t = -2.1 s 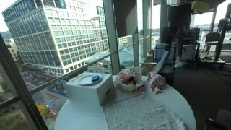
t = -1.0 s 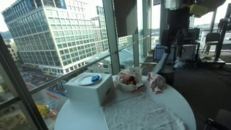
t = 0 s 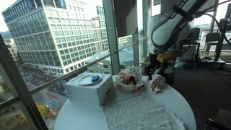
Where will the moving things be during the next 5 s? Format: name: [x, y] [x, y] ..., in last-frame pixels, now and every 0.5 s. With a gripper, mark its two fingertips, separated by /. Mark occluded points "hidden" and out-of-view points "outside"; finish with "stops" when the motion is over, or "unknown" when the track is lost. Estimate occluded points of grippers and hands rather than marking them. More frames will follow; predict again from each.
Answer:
gripper: [162, 75]/[151, 79] [162, 86]/[153, 92] [163, 91]/[155, 97] [163, 95]/[155, 100] [163, 99]/[155, 103] [161, 101]/[153, 105] [161, 102]/[153, 106] [160, 103]/[155, 105] [158, 104]/[157, 104] [157, 101]/[156, 102] [153, 101]/[152, 102]

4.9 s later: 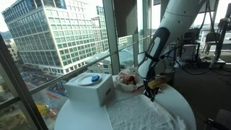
gripper: [154, 101]/[153, 101] [150, 103]/[150, 104] [148, 105]/[147, 106] [147, 108]/[145, 109] [149, 104]/[142, 108] [158, 102]/[148, 107] [171, 109]/[160, 115] [178, 113]/[167, 119] [180, 116]/[169, 122] [179, 121]/[173, 124] [177, 123]/[176, 123]

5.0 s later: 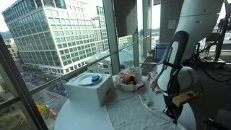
gripper: [177, 123]/[176, 123] [174, 117]/[173, 118] [165, 116]/[164, 116] [159, 119]/[158, 119] [156, 123]/[156, 123] [158, 122]/[154, 125] [156, 107]/[148, 113] [151, 94]/[142, 100] [151, 95]/[142, 100] [149, 97]/[140, 102] [146, 99]/[142, 101]

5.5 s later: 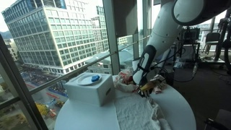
gripper: [149, 98]/[148, 99] [147, 98]/[146, 99] [141, 97]/[140, 97] [138, 99]/[137, 100] [139, 101]/[137, 102] [142, 99]/[134, 103] [154, 101]/[144, 107] [164, 110]/[153, 116] [164, 115]/[153, 120] [164, 116]/[156, 120] [160, 118]/[158, 119]

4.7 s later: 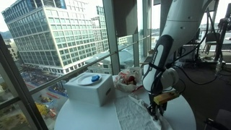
gripper: [162, 117]/[157, 120] [159, 117]/[158, 118] [154, 115]/[154, 116] [150, 119]/[150, 120] [150, 119]/[146, 122] [153, 112]/[144, 119] [149, 97]/[139, 103] [144, 95]/[135, 99] [142, 99]/[133, 102] [141, 99]/[133, 102] [140, 101]/[137, 102]

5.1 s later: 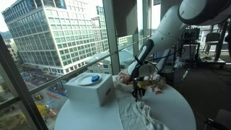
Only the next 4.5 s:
white towel: [137, 117] [139, 115] [142, 113] [145, 111] [149, 110] stops
gripper: [140, 101]/[137, 102] [144, 98]/[142, 98] [146, 94]/[144, 94] [152, 89]/[151, 90] [158, 86]/[157, 87] [154, 88]/[153, 91] [150, 80]/[147, 89] [155, 84]/[148, 94] [162, 101]/[151, 108] [165, 110]/[152, 113]

